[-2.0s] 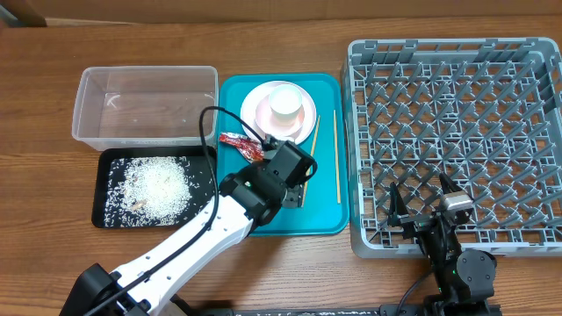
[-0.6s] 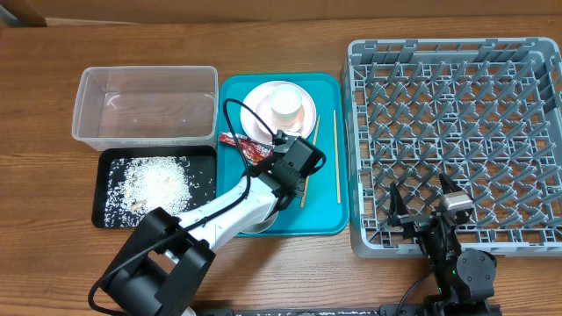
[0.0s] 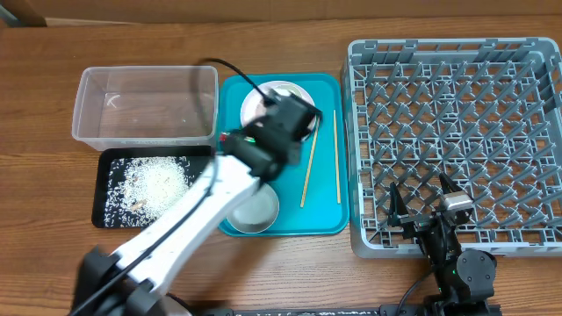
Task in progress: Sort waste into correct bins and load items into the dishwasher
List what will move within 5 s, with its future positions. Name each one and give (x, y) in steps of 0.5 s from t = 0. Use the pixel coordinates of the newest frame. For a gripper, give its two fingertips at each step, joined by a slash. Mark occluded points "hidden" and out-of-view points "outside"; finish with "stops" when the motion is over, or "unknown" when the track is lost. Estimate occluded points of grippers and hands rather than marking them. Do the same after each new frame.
crumpled white napkin: hidden (176, 105) hidden hidden (159, 106) stops
robot's left gripper: (272, 135)/(273, 136) (176, 119)/(178, 118) (137, 124)/(177, 102) (203, 147)/(208, 144) (250, 158)/(251, 158) (249, 155)/(269, 151) (255, 158)/(273, 155) (255, 163)/(272, 160) (259, 165)/(260, 165) (252, 118)/(252, 117) (193, 117)/(196, 116)

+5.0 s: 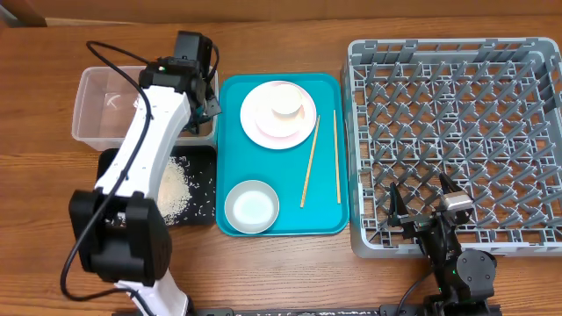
pink plate: (278, 115) (278, 115) (278, 115) (278, 115) (278, 115) (278, 115) (279, 115) (279, 119) (279, 125) stops
white cup: (285, 102) (285, 102) (285, 102) (285, 102) (287, 103) (290, 105) (290, 105) (291, 107) (292, 112) stops
robot's left gripper: (193, 117)/(196, 116) (183, 128)/(207, 117) (243, 124)/(247, 123) (263, 145)/(273, 143) (264, 148)/(274, 145) (264, 149)/(274, 147) (260, 153)/(276, 149) (261, 151)/(273, 147) (260, 162)/(271, 159) (248, 142)/(262, 137) (143, 113)/(183, 86)

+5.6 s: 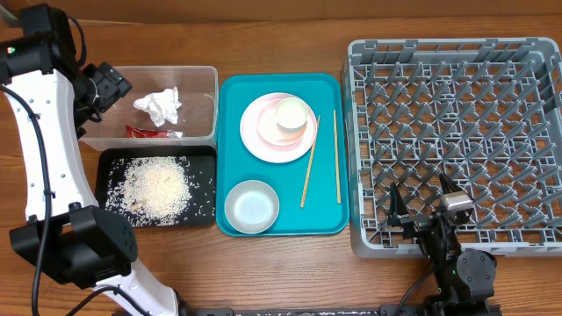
robot's right gripper: (394, 184)/(440, 174) (394, 184)/(440, 174) (394, 184)/(440, 174) (381, 192)/(424, 174) (371, 200)/(408, 179) (371, 201)/(397, 185) (371, 201)/(396, 186) (366, 207)/(388, 191) (404, 201)/(427, 203) (396, 177)/(418, 187) (323, 185)/(339, 187)

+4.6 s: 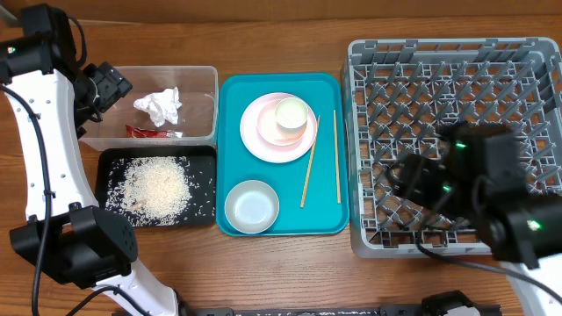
wooden chopstick: (310, 162) (310, 162) (310, 162) (310, 162) (310, 162) (310, 162) (310, 162) (310, 162) (312, 159) (315, 156) (322, 142)
robot's right gripper: (383, 173)/(405, 180) (307, 186)/(325, 188) (297, 185)/(303, 186) (299, 181)/(307, 182) (301, 177)/(312, 178) (299, 175)/(310, 176) (304, 180)/(317, 181) (301, 178)/(316, 179) (304, 176)/(313, 177) (312, 177)/(312, 177) (319, 153)/(319, 153)

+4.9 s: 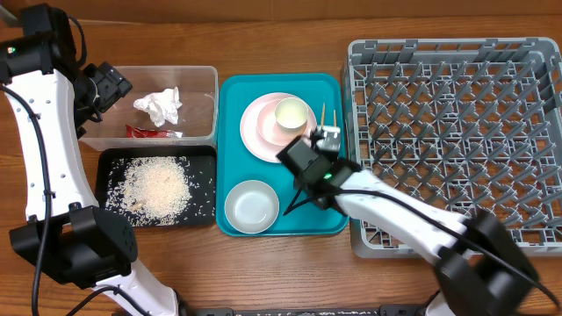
wooden chopstick: (317, 153) (364, 119) (400, 126) (393, 144) (390, 152) (389, 152) (389, 152) (389, 152) (388, 152) (390, 139) (390, 135)
robot's right gripper: (318, 166)/(318, 166) (369, 139)/(369, 139) (402, 142)/(402, 142) (388, 145)/(409, 142) (381, 142)/(405, 138) (386, 97)/(412, 95) (389, 111)/(409, 110) (391, 112)/(399, 111) (393, 115)/(394, 115) (395, 105)/(395, 105) (393, 91)/(393, 91)

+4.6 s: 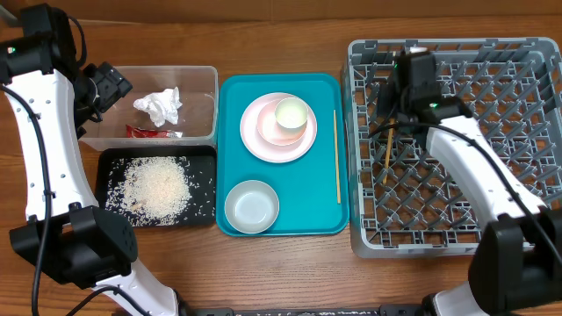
robot's right gripper: (395, 92)/(395, 92) (391, 92)/(395, 92) (379, 98)/(403, 95) (325, 122)/(349, 117) (307, 154)/(328, 152) (312, 166)/(329, 163) (312, 169)/(329, 167) (314, 172)/(331, 169) (315, 171)/(334, 168) (317, 171)/(339, 167) (312, 173)/(339, 168)

